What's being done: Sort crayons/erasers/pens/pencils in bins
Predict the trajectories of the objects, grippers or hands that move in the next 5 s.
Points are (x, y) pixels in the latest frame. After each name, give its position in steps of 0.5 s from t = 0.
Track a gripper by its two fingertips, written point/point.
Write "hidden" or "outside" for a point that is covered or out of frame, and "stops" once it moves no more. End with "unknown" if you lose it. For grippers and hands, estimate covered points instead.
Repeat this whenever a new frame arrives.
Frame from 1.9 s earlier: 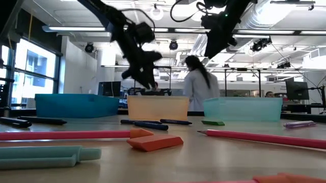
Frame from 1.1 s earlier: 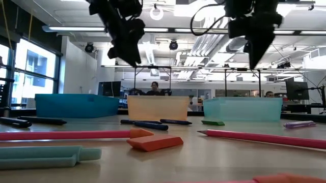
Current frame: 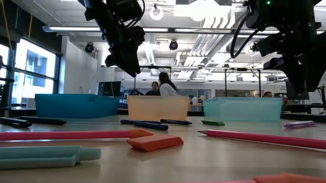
translucent purple pen: (299, 125) (299, 125) (299, 125) (299, 125) (299, 125) (304, 124) (299, 120) (294, 106) (288, 73) (295, 34) hidden
robot's left gripper: (135, 76)/(139, 73) (139, 74)/(142, 71) (140, 74)/(143, 71) (140, 74)/(143, 71) (140, 74)/(143, 71) (132, 77)/(135, 75) (127, 68)/(130, 66) (123, 57)/(126, 54) (119, 59)/(121, 57) stops
robot's right gripper: (312, 92)/(302, 94) (311, 106)/(297, 107) (304, 121)/(291, 120) (299, 124)/(285, 123) (302, 133)/(289, 130) (295, 132)/(295, 132) (280, 123)/(279, 123) (266, 102)/(265, 102) (256, 62)/(256, 62) (287, 37)/(287, 37) outside

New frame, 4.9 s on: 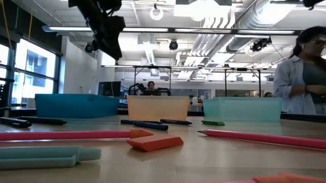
robot's left gripper: (118, 59)/(121, 57) (121, 57)/(124, 54) (123, 55)/(126, 52) (122, 52)/(125, 48) (101, 58)/(102, 53) (78, 69)/(74, 63) (59, 91)/(46, 87) (57, 98)/(43, 94) (52, 114)/(34, 114) (54, 124)/(38, 126) (51, 125)/(45, 126)
robot's right gripper: outside outside outside outside outside outside (294, 33)/(299, 41) (286, 37)/(291, 44) stops

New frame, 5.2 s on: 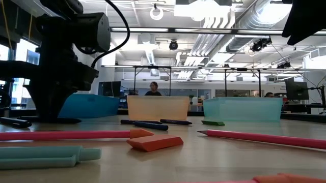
black pen: (49, 120) (49, 120) (96, 88) (145, 54) (172, 32) (178, 19) (182, 11) (183, 11) (188, 15) (213, 28) (280, 22)
robot's left gripper: (51, 125)/(47, 126) (49, 125)/(47, 125) (81, 110)/(79, 109) (160, 55)/(160, 54) (182, 23)/(182, 21) (188, 9)/(188, 8) (188, 8)/(188, 7) (188, 9)/(188, 7) (188, 12)/(188, 7) (178, 39)/(179, 30) (166, 49)/(167, 42)
robot's right gripper: (284, 38)/(289, 45) (283, 34)/(287, 42) (276, 20)/(278, 29) outside outside outside outside outside outside (207, 9)/(207, 10) outside/(253, 0)

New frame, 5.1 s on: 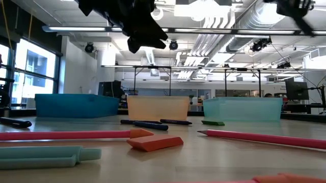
robot's left gripper: (165, 48)/(167, 41) (165, 49)/(166, 42) (165, 50)/(166, 42) (165, 50)/(166, 42) (153, 54)/(154, 47) (131, 61)/(131, 55) (134, 67)/(134, 62) (134, 85)/(133, 81) (135, 80)/(133, 76) (138, 95)/(136, 93) (134, 112)/(131, 113)
robot's right gripper: outside outside outside outside outside outside outside (316, 45)/(320, 52) (306, 51)/(311, 57) stops

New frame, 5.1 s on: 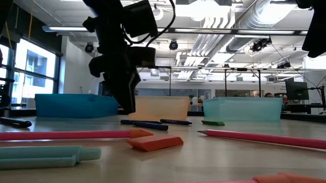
dark crayon: (141, 122) (141, 122) (141, 122) (141, 122) (145, 105) (160, 69) (155, 71) (151, 71) hidden hidden hidden
robot's left gripper: (134, 112)/(131, 113) (137, 115)/(134, 116) (133, 124)/(131, 125) (131, 125)/(131, 125) (136, 108)/(136, 108) (156, 69)/(156, 69) (149, 71)/(149, 71) (150, 77)/(150, 77) (151, 99)/(151, 99) (149, 103)/(151, 102) (143, 88)/(146, 87)
robot's right gripper: (306, 51)/(311, 57) (305, 51)/(310, 57) (304, 50)/(310, 56) (304, 50)/(310, 56) (303, 44)/(309, 51) (281, 41)/(287, 49) (231, 46)/(238, 52) (214, 56)/(220, 60) (212, 65)/(217, 67) (212, 66)/(217, 68) (209, 66)/(215, 68)

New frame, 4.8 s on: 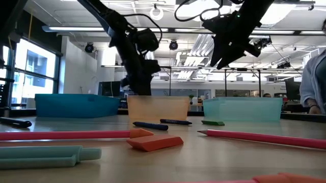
robot's left gripper: (146, 100)/(149, 99) (141, 62)/(143, 61) (119, 58)/(121, 56) (112, 61)/(114, 58) stops
robot's right gripper: (211, 67)/(217, 69) (201, 60)/(206, 63) (196, 39)/(199, 43) (205, 51)/(209, 55) (212, 82)/(217, 84) (212, 100)/(223, 102) (211, 116)/(222, 117) (209, 125)/(220, 125) (212, 128)/(222, 127) (219, 129)/(223, 128) (220, 129)/(223, 128)

